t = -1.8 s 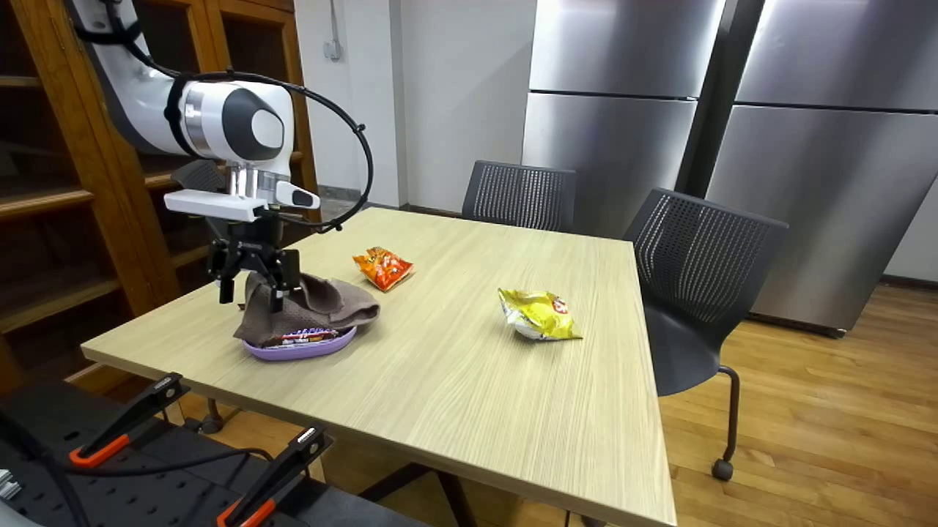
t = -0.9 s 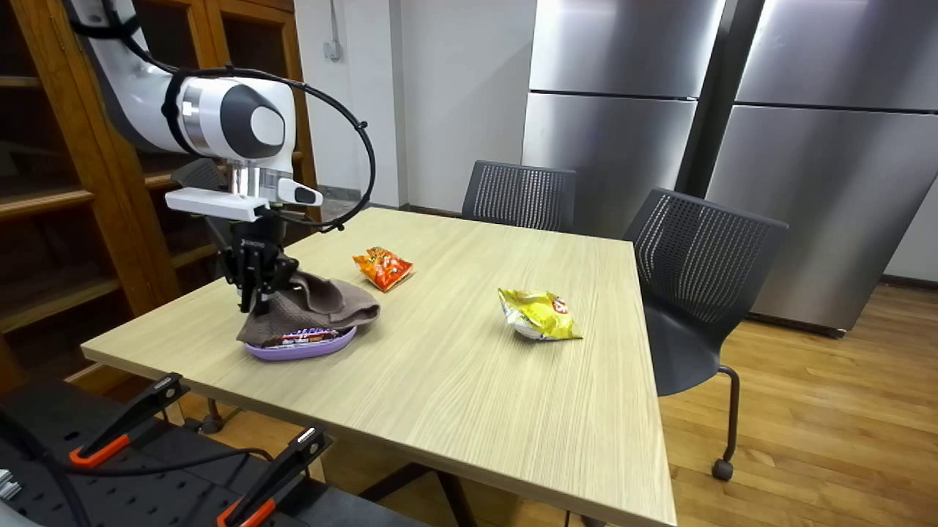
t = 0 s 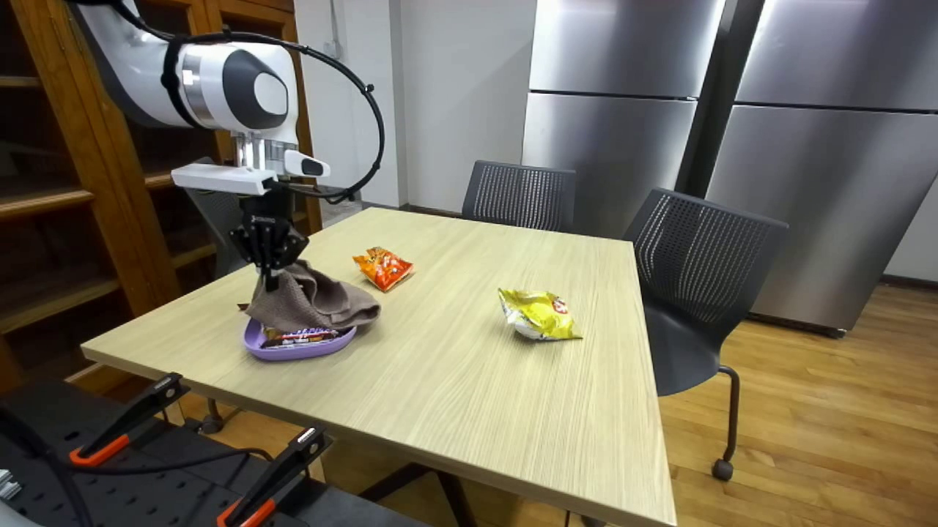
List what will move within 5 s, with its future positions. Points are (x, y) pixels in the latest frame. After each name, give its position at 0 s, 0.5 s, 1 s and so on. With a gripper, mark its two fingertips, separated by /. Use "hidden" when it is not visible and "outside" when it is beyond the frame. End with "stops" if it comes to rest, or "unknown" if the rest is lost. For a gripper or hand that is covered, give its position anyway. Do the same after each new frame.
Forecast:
brown towel: (308, 299) (311, 293) (312, 288) (309, 292) (306, 299) (304, 308) (307, 321) (303, 327) (297, 334) (296, 340) (295, 346)
gripper: (271, 290)/(270, 289) (292, 267)/(291, 266) (295, 249)/(294, 249) (283, 248)/(281, 248) (276, 252)/(274, 252) (271, 266)/(269, 266) (258, 295)/(256, 296) (251, 312)/(249, 312) (264, 309)/(234, 314) (259, 297)/(200, 300) (241, 300)/(186, 296)

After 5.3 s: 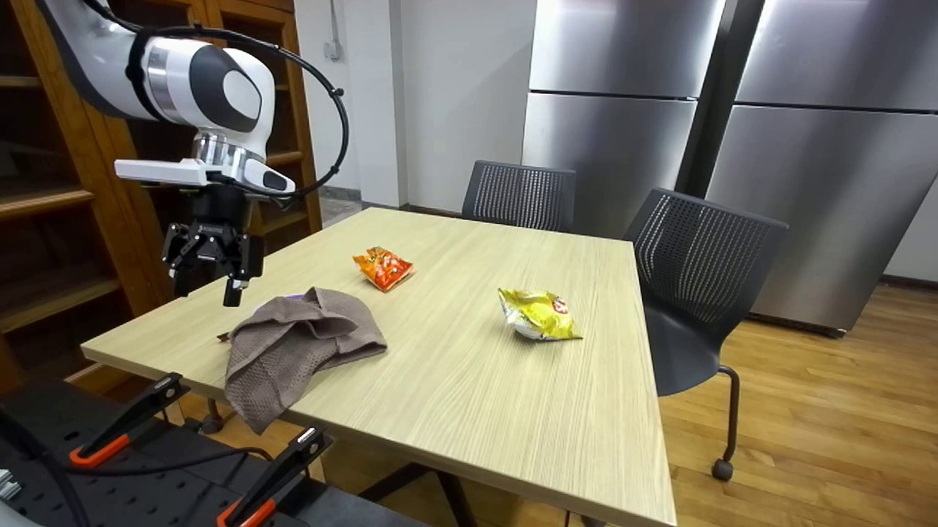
brown towel: (295, 346) (295, 346) (294, 346) (293, 346) (291, 345) (290, 342) (289, 338) (292, 333) (293, 326) (293, 322) (292, 315)
gripper: (232, 304)/(181, 296) (228, 319)/(185, 303) (239, 329)/(204, 306) (239, 332)/(218, 316) (231, 327)/(229, 325) (233, 321)/(232, 321) (238, 304)/(237, 303) (254, 283)/(254, 282) (260, 266)/(260, 265) (260, 255)/(259, 254) (259, 245)/(258, 244)

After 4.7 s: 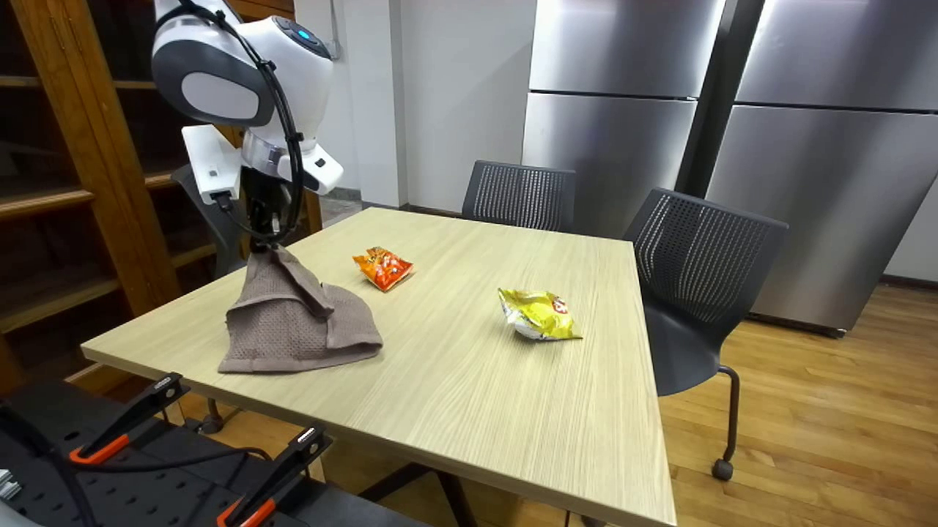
brown towel: (292, 319) (292, 312) (288, 305) (285, 298) (281, 298) (278, 307) (275, 313) (274, 317) stops
gripper: (258, 251)/(257, 250) (261, 239)/(261, 238) (265, 224)/(265, 223) (254, 216)/(253, 215) (239, 223)/(239, 221) (235, 244)/(234, 243) (220, 258)/(219, 257) (212, 273)/(212, 272) (219, 287)/(211, 274) (233, 291)/(211, 261) (235, 290)/(211, 258)

